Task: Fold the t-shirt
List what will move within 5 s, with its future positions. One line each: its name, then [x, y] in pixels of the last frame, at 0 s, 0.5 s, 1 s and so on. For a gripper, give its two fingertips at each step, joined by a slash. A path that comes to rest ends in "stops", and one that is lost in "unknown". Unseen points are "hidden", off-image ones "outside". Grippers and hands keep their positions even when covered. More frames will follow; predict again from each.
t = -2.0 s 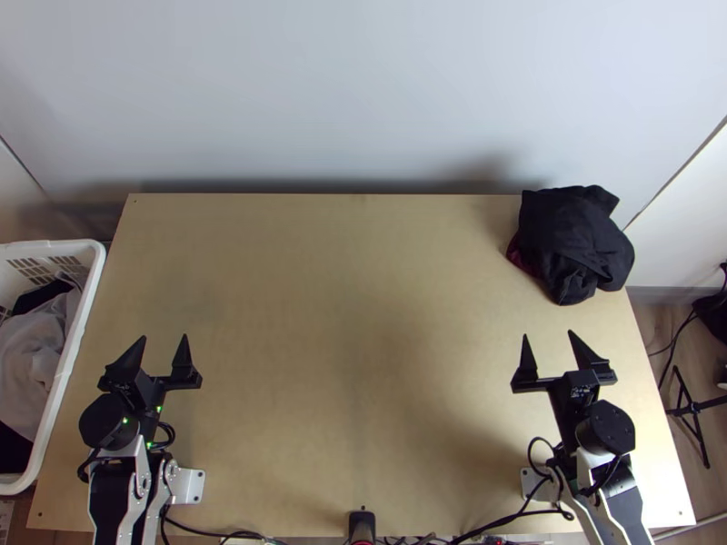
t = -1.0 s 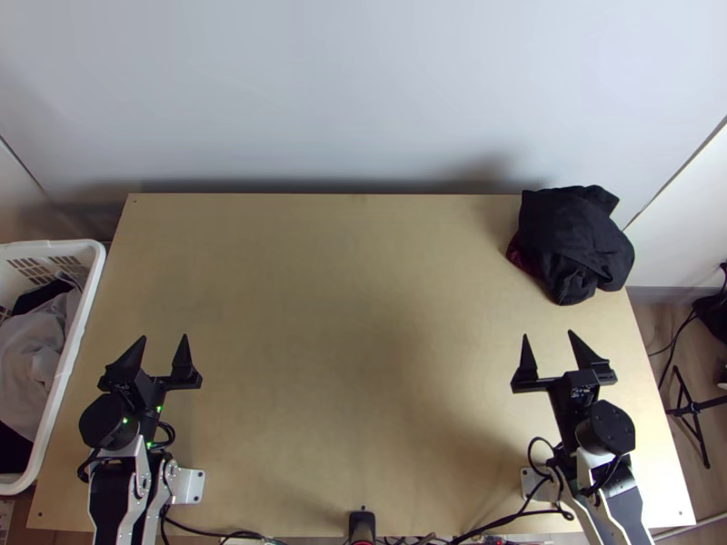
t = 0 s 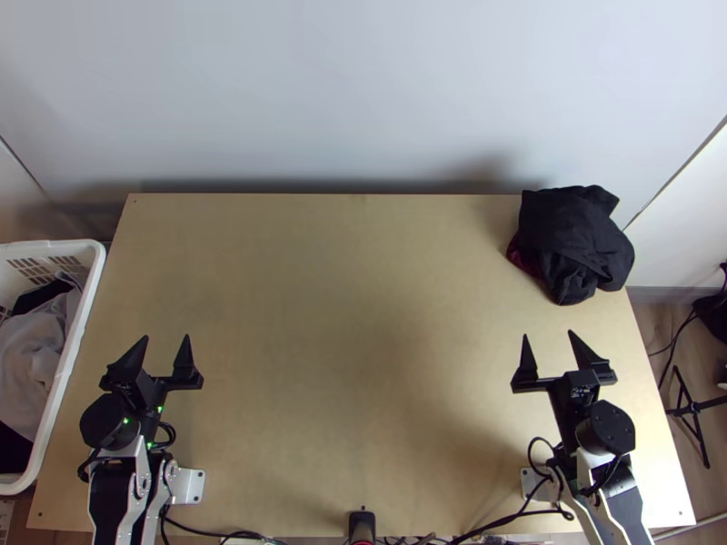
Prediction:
robot's left gripper: [154, 340]/[195, 340] [154, 339]/[195, 340] [156, 339]/[197, 340] [157, 339]/[198, 340] [163, 338]/[204, 341] [171, 338]/[211, 344] [182, 339]/[221, 347] [175, 334]/[215, 342] [162, 310]/[205, 316] [137, 253]/[182, 250] [96, 140]/[145, 131]
robot's right gripper: [522, 335]/[569, 330] [522, 336]/[562, 340] [530, 335]/[567, 344] [564, 329]/[606, 343] [542, 333]/[588, 336] [538, 334]/[585, 335] [536, 334]/[583, 334] [542, 325]/[589, 323] [560, 295]/[617, 291] [587, 200]/[653, 195] [538, 136]/[597, 129]

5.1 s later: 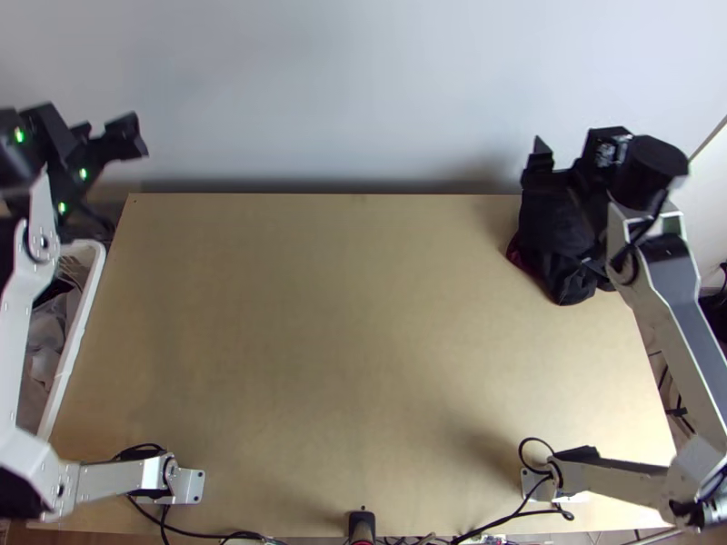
light grey t-shirt: [27, 361] [27, 361] [27, 361] [27, 361] [27, 361] [27, 361] [28, 361] [31, 359] [29, 355] [28, 341] [28, 324]
robot's left gripper: [91, 123]/[140, 113] [94, 116]/[142, 107] [28, 174]/[75, 158] outside/[32, 273] outside/[29, 331] outside/[38, 362] [21, 396]/[56, 376] [44, 392]/[76, 374] [48, 370]/[50, 369] outside/[0, 337] outside
robot's right gripper: [530, 136]/[588, 129] [527, 128]/[583, 124] [515, 139]/[571, 134] [507, 152]/[561, 145] [506, 169]/[560, 161] [502, 179]/[557, 169] [502, 181]/[558, 170] [506, 179]/[563, 167] [504, 176]/[561, 164] [501, 176]/[557, 164] [504, 183]/[561, 171]

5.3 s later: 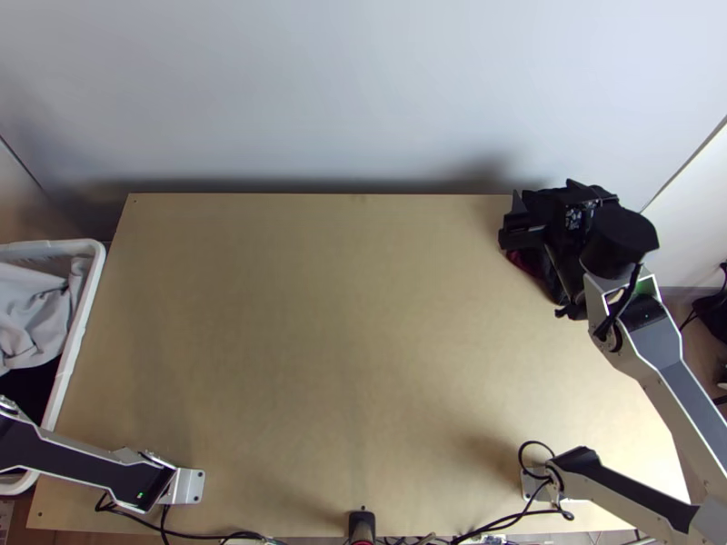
light grey t-shirt: [28, 313] [31, 292] [77, 285] [168, 292] [230, 308] [308, 317] [360, 325] [371, 327] [382, 329] stops
robot's left gripper: outside outside [84, 201]/[85, 201] [245, 249]/[246, 249] [351, 294]/[352, 294] [446, 325]/[447, 326] [509, 339]/[510, 339] [505, 343]/[535, 368] [430, 305]/[462, 326] [353, 288]/[387, 305] [301, 294]/[336, 308]
robot's right gripper: [511, 189]/[568, 178] [528, 201]/[587, 192] [560, 212]/[621, 207] [575, 226]/[637, 226] [589, 246]/[648, 252] [618, 276]/[677, 292] [630, 307]/[688, 327] [626, 316]/[683, 336] [579, 334]/[632, 345] [509, 328]/[553, 327] [448, 353]/[482, 354]

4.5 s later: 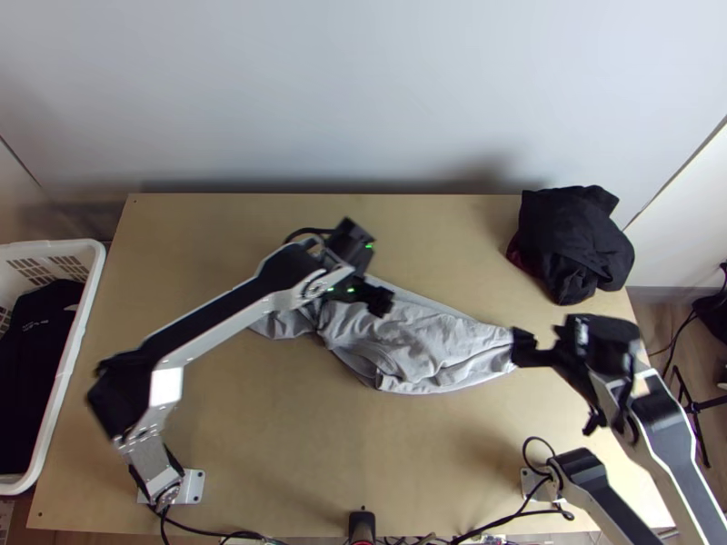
light grey t-shirt: [382, 329] [382, 329] [382, 329] [382, 329] [383, 328] [384, 327] [387, 317] [392, 304] [398, 293] stops
robot's left gripper: [353, 288]/[387, 305] [301, 294]/[336, 308] [276, 303]/[312, 314] [263, 300]/[299, 310] [257, 300]/[293, 309] [246, 301]/[282, 308] [237, 308]/[273, 315] [245, 324]/[279, 334] [293, 337]/[323, 360] [344, 364]/[368, 396] [370, 359]/[391, 394]
robot's right gripper: [509, 328]/[553, 327] [448, 353]/[482, 354] [431, 386]/[465, 385] [432, 380]/[466, 379] [449, 363]/[457, 362] [451, 324]/[458, 322] [463, 244]/[465, 244] [477, 180]/[478, 180] [494, 155]/[495, 155] [507, 148]/[508, 148] [511, 164]/[512, 164]

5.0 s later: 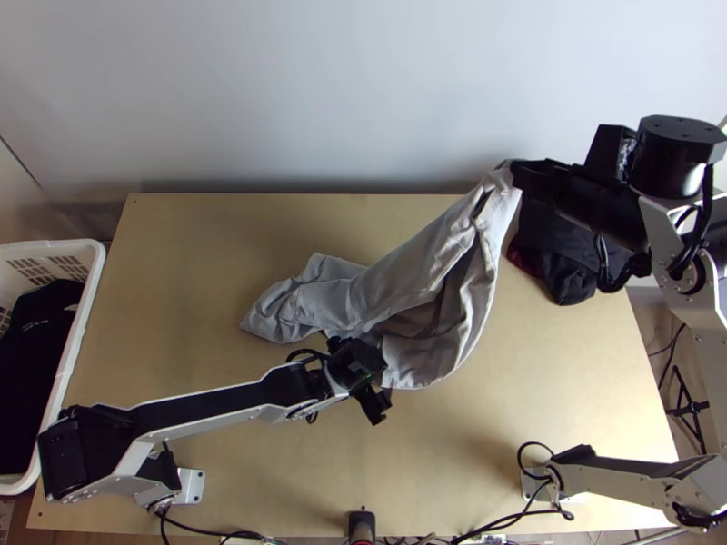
light grey t-shirt: [398, 291] [398, 291] [398, 291] [398, 286] [391, 256] [373, 185] [360, 166] [350, 181] [353, 210] [334, 295] [330, 327]
robot's left gripper: [370, 359]/[391, 394] [374, 365]/[396, 397] [371, 364]/[388, 383] [379, 353]/[379, 353] [336, 263]/[336, 263] [184, 130]/[185, 130] [112, 109]/[112, 109] [93, 129]/[93, 129] outside outside [101, 280]/[101, 280]
robot's right gripper: [511, 164]/[512, 164] [512, 166]/[513, 167] [511, 166]/[512, 167] [503, 177]/[504, 177] [501, 174]/[502, 175] [665, 40]/[666, 41] [697, 4]/[698, 5] [680, 32]/[681, 33] outside outside [637, 204]/[639, 204]

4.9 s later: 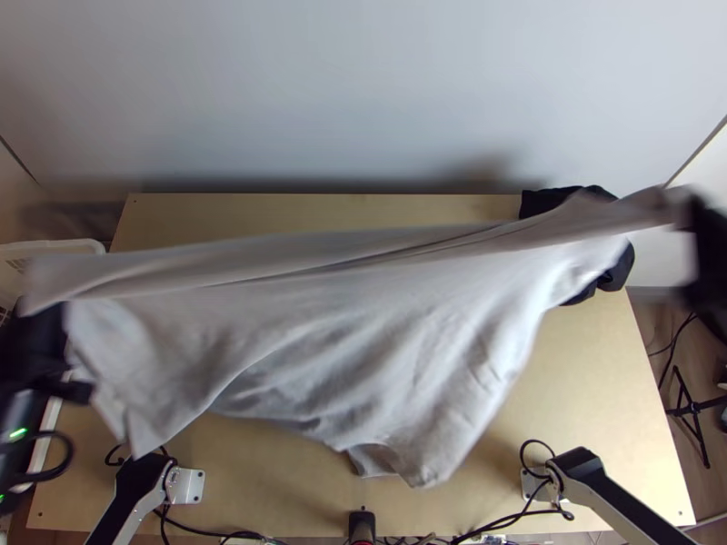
light grey t-shirt: [329, 329] [332, 318] [335, 307] [338, 295] stops
robot's left gripper: [58, 273]/[59, 273] [204, 292]/[204, 292] [214, 255]/[214, 255] [206, 212]/[206, 212] [203, 222]/[235, 224] [206, 220]/[237, 221] [209, 220]/[239, 220] [215, 213]/[244, 211] [226, 215]/[255, 212] [230, 215]/[250, 212] [235, 210]/[235, 210]
robot's right gripper: [699, 188]/[700, 188] [491, 243]/[492, 243] [464, 219]/[465, 219] [456, 172]/[457, 172] [438, 168]/[439, 168] [436, 169]/[437, 169] [439, 170]/[440, 169] [436, 171]/[437, 171] [437, 174]/[438, 174] [435, 178]/[436, 178] [433, 180]/[434, 180]

